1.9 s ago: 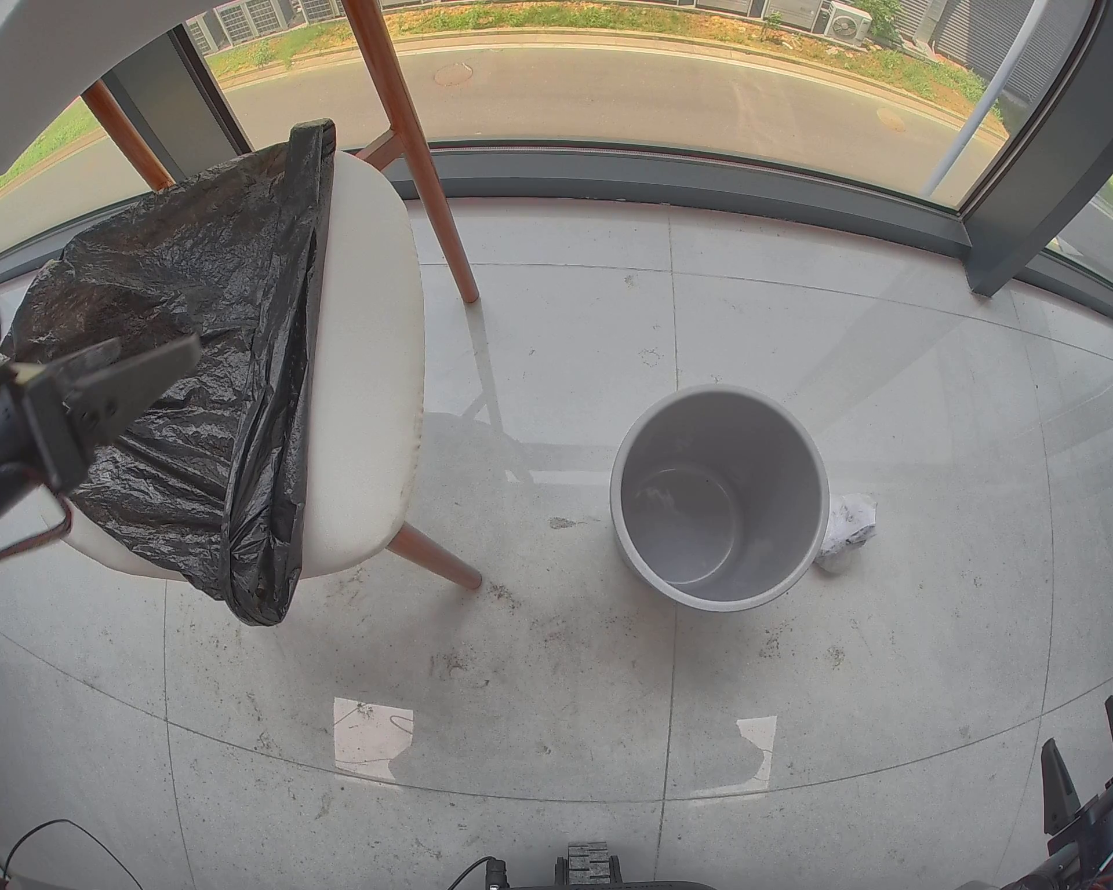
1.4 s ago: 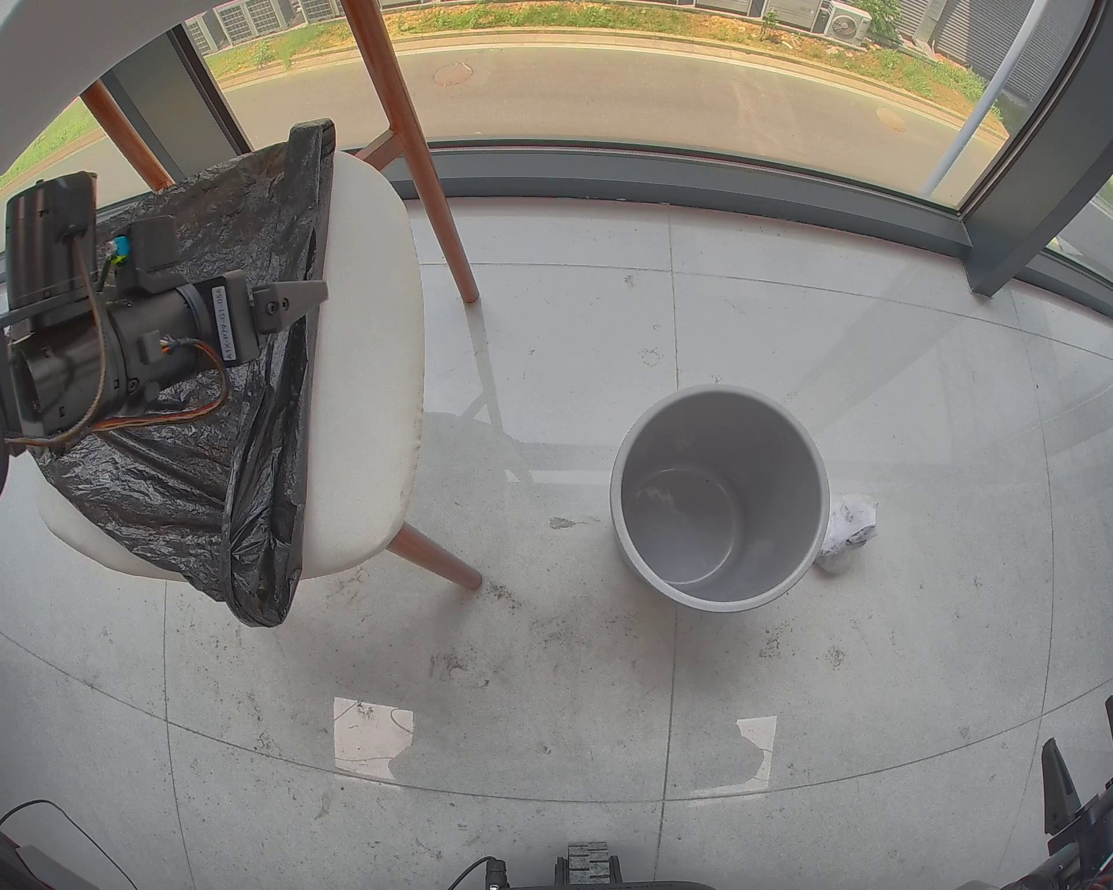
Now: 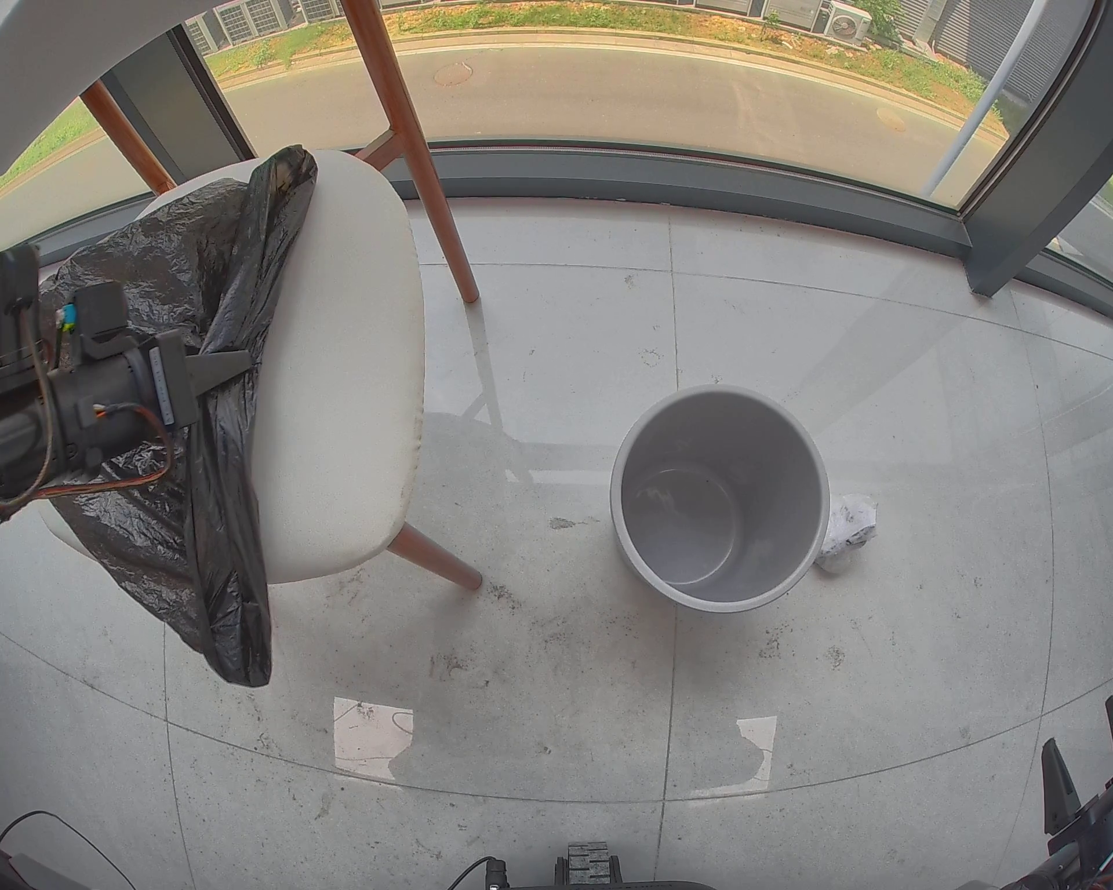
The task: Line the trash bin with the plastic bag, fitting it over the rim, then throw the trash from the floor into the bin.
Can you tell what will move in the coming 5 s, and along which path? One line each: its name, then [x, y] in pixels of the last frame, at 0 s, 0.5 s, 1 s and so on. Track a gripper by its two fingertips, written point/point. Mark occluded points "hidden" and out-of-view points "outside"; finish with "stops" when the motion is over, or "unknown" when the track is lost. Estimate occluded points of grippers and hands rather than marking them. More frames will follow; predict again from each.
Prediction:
black plastic bag: [170, 403] [160, 394] [180, 382] [245, 375] [361, 382] [431, 419] [442, 442] [448, 465] [472, 495] [543, 495] [696, 480]
robot's left gripper: [241, 364]/[247, 362] [177, 385]/[178, 384] [186, 454]/[185, 457] [223, 438]/[223, 441] [427, 475]/[430, 479] [509, 520]/[515, 526] [527, 582]/[532, 589] [511, 592]/[516, 599] [532, 633]/[537, 640] [637, 661]/[643, 670] [819, 572]/[827, 579]
robot's right gripper: [1050, 741]/[1107, 703] [1049, 742]/[1107, 703] [1048, 743]/[1108, 703] [1085, 697]/outside [1030, 630]/[1005, 621] [809, 502]/[834, 525] [666, 393]/[731, 443] [623, 402]/[702, 449] [644, 449]/[648, 451] [737, 381]/[740, 383] [883, 401]/[884, 403]

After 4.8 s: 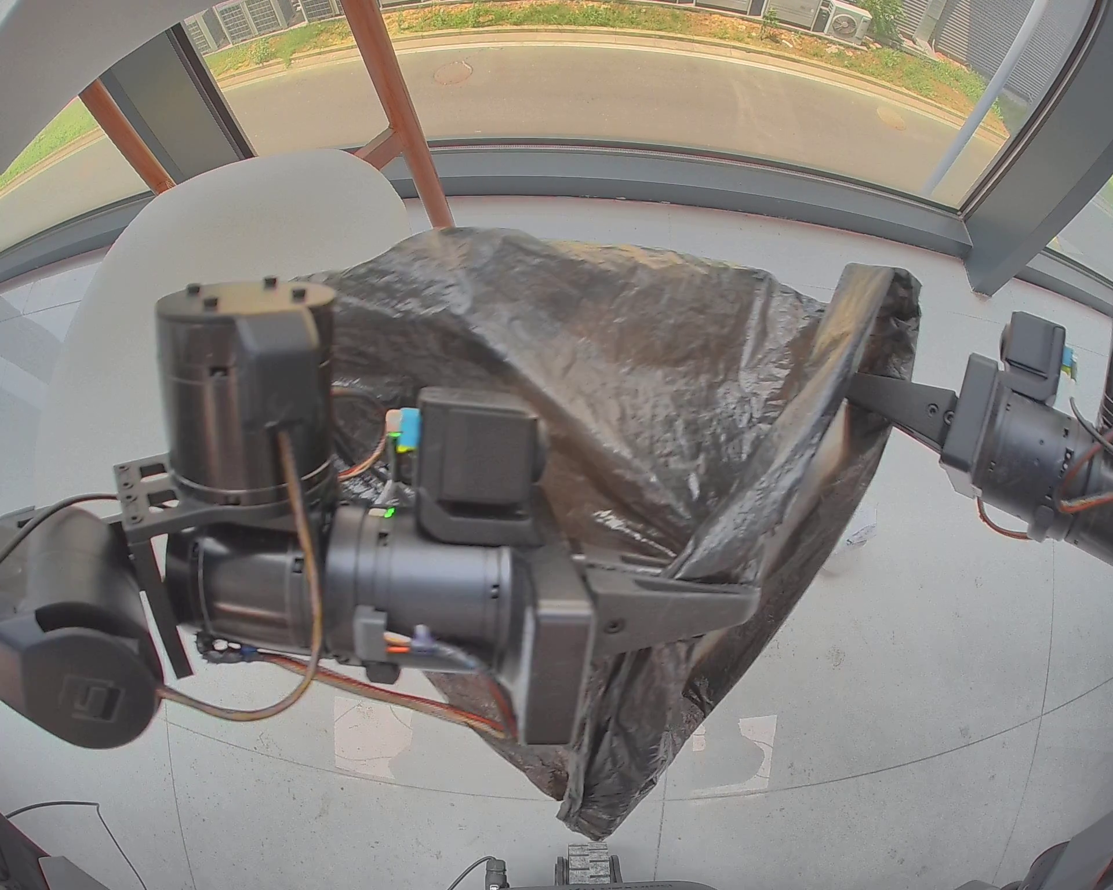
black plastic bag: [626, 469] [800, 495] [820, 558] [796, 561] [756, 520] [734, 499] [732, 490] [730, 481] [748, 480] [744, 490] [739, 489]
robot's left gripper: [751, 592]/[758, 599] [927, 556]/[934, 562] [873, 585]/[880, 589] [799, 569]/[806, 572] [713, 443]/[720, 443] [649, 420]/[656, 421] [643, 408]/[649, 409] [650, 372]/[656, 373] [676, 376]/[682, 377] [690, 399]/[697, 401] [682, 402]/[688, 403]
robot's right gripper: [843, 390]/[845, 393] [938, 428]/[939, 430] [963, 469]/[964, 471] [905, 437]/[907, 439] [854, 412]/[856, 414] [862, 420]/[864, 422] [847, 421]/[850, 422] [847, 412]/[850, 413] [860, 413]/[862, 413] [839, 459]/[886, 461] [839, 494]/[887, 493]

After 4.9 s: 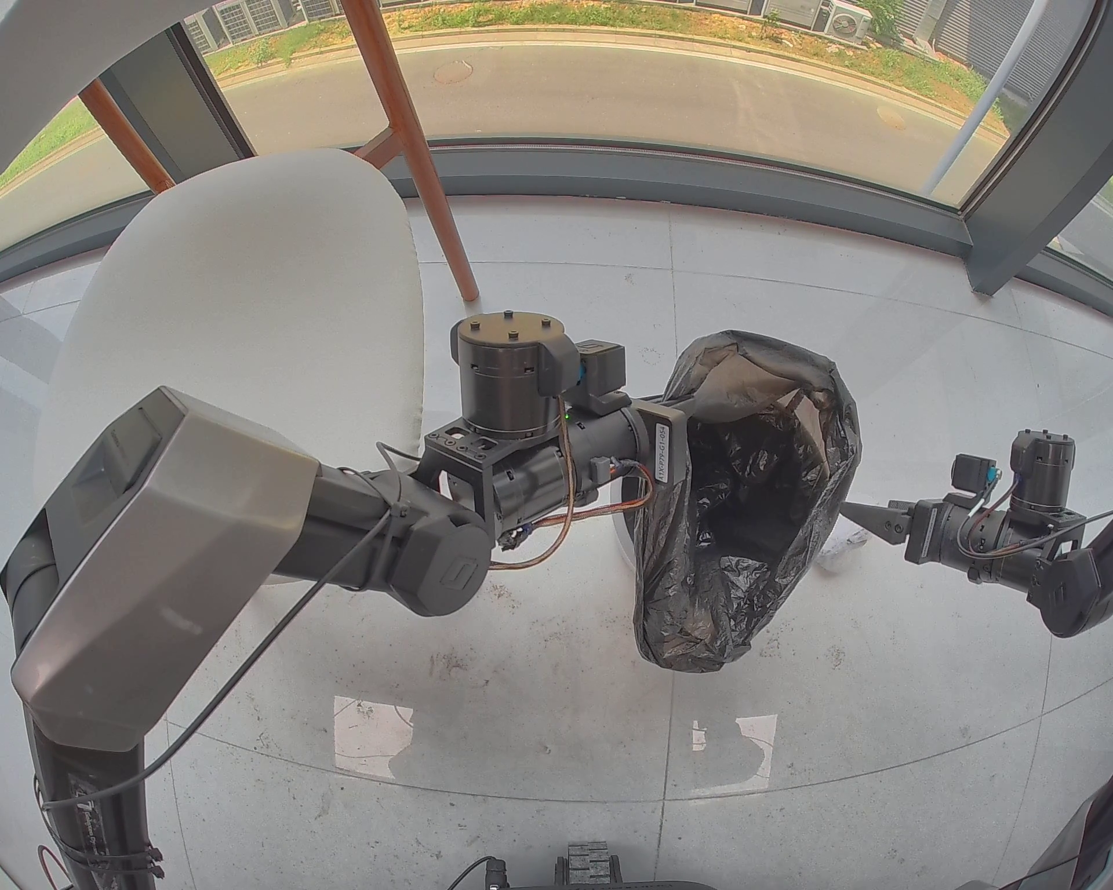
black plastic bag: [739, 488] [739, 492] [735, 499] [737, 502] [738, 497] [739, 504] [739, 503] [745, 501] [749, 499] [736, 501] [715, 492]
robot's left gripper: [682, 401]/[689, 402] [682, 408]/[688, 409] [673, 415]/[679, 416] [659, 436]/[665, 438] [658, 427]/[665, 428] [663, 442]/[670, 444] [659, 443]/[666, 445] [659, 443]/[665, 445] [659, 442]/[665, 444] [653, 442]/[659, 444] [604, 421]/[611, 423]
robot's right gripper: [842, 511]/[889, 510] [812, 481]/[860, 477] [831, 481]/[833, 481] [866, 487]/[868, 487] [852, 512]/[900, 516] [811, 523]/[864, 523] [830, 526]/[833, 526] [855, 529]/[857, 530] [871, 514]/[873, 515] [844, 528]/[897, 527] [877, 502]/[930, 502]

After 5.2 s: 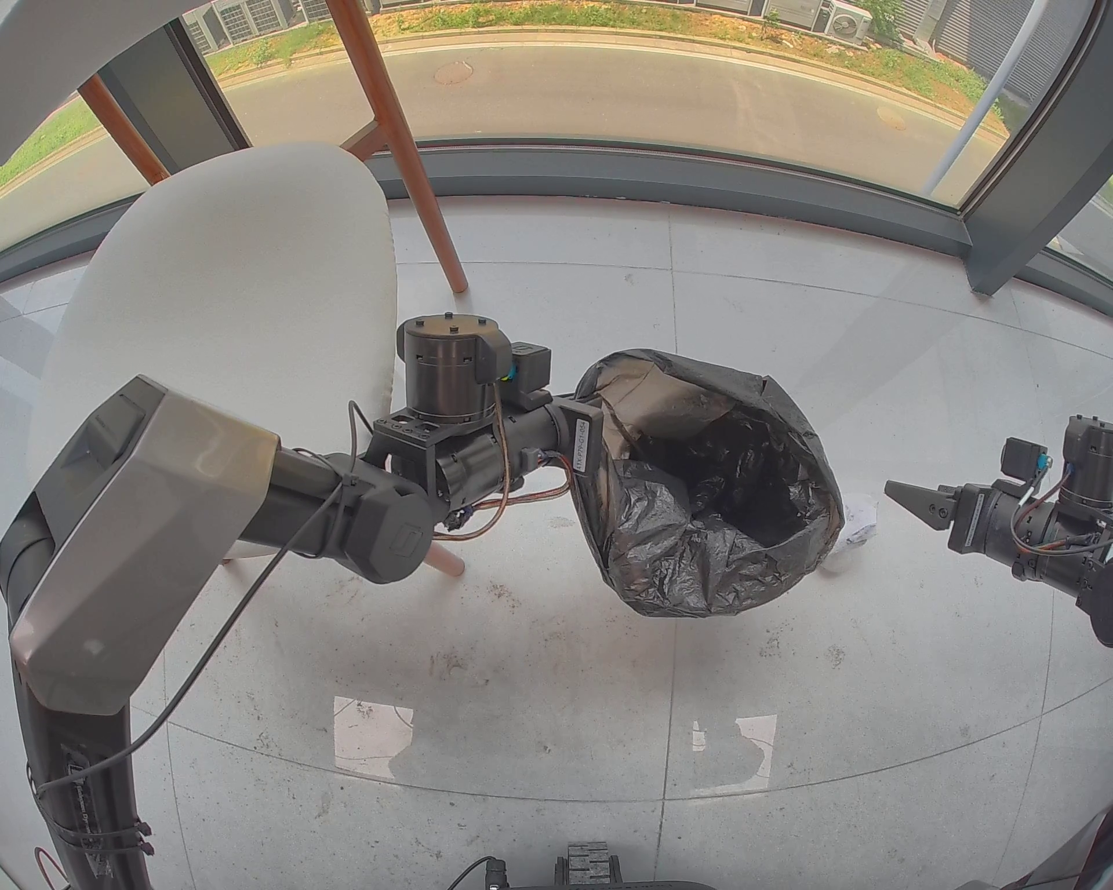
black plastic bag: [704, 487] [706, 493] [708, 499] [710, 504] [708, 504] [690, 505] [634, 510] [630, 513] stops
crumpled white paper: [843, 532] [843, 532] [843, 532] [843, 532] [843, 532] [832, 533] [790, 540] [784, 545] [777, 551] [744, 518] [711, 485]
white chair with wooden legs: [217, 323] [217, 323] [217, 323] [217, 323] [217, 323] [204, 324] [163, 329] [159, 332] stops
robot's left gripper: [583, 397]/[589, 398] [591, 414]/[612, 420] [555, 401]/[643, 426] [591, 399]/[690, 425] [532, 336]/[663, 311] [412, 306]/[535, 249] [327, 278]/[446, 240] [277, 282]/[389, 245] [257, 289]/[369, 251] [178, 306]/[276, 265] [81, 314]/[158, 274]
robot's right gripper: [888, 491]/[939, 495] [898, 494]/[949, 498] [902, 517]/[952, 519] [941, 533]/[988, 541] [961, 572]/[1001, 587] [901, 585]/[943, 594] [840, 528]/[884, 547] [782, 520]/[827, 537] [802, 530]/[806, 531] [864, 440]/[867, 442] [764, 395]/[768, 399]

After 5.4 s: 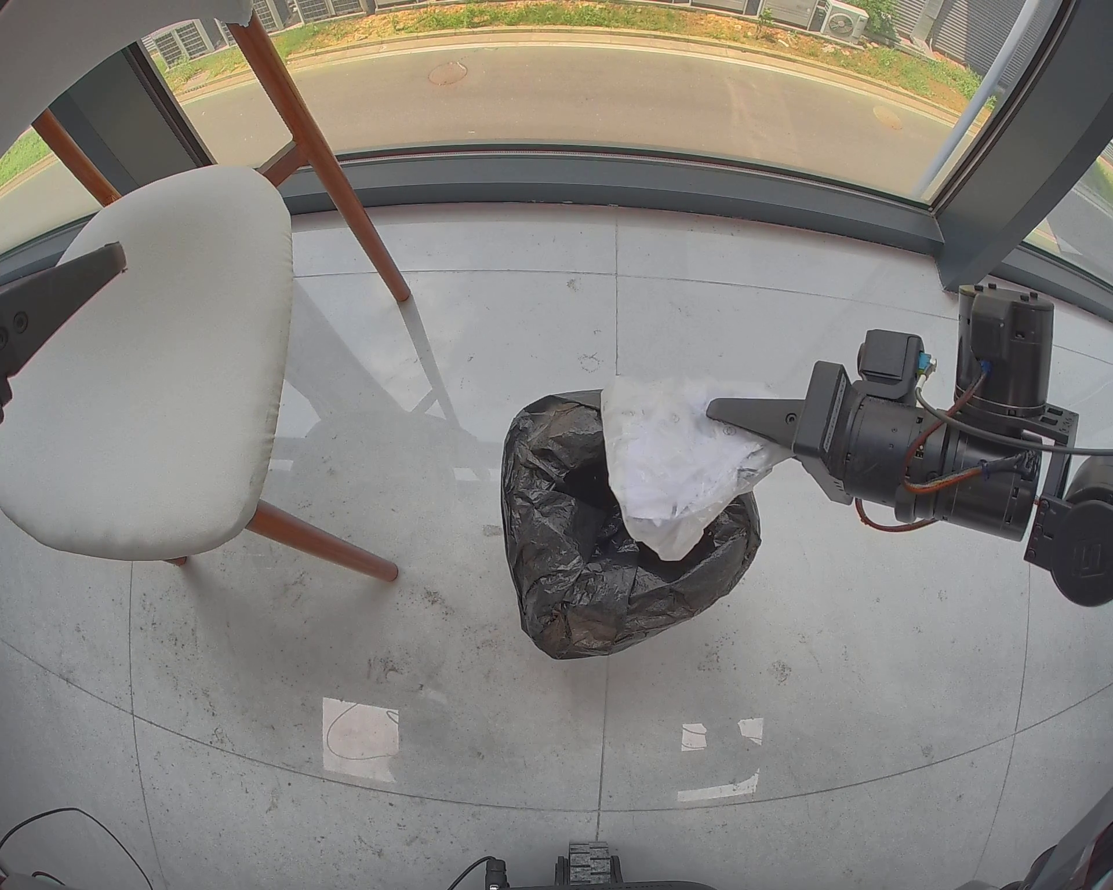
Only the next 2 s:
crumpled white paper: [685, 459] [621, 513] stops
robot's left gripper: [48, 301]/[118, 259] [5, 315]/[75, 265] outside/[10, 469] [18, 697]/[86, 722] [46, 741]/[118, 765]
robot's right gripper: [710, 414]/[716, 420] [718, 330]/[774, 389] [911, 448]/[959, 456] [1058, 649]/[1100, 606] [1053, 734]/[1111, 700]

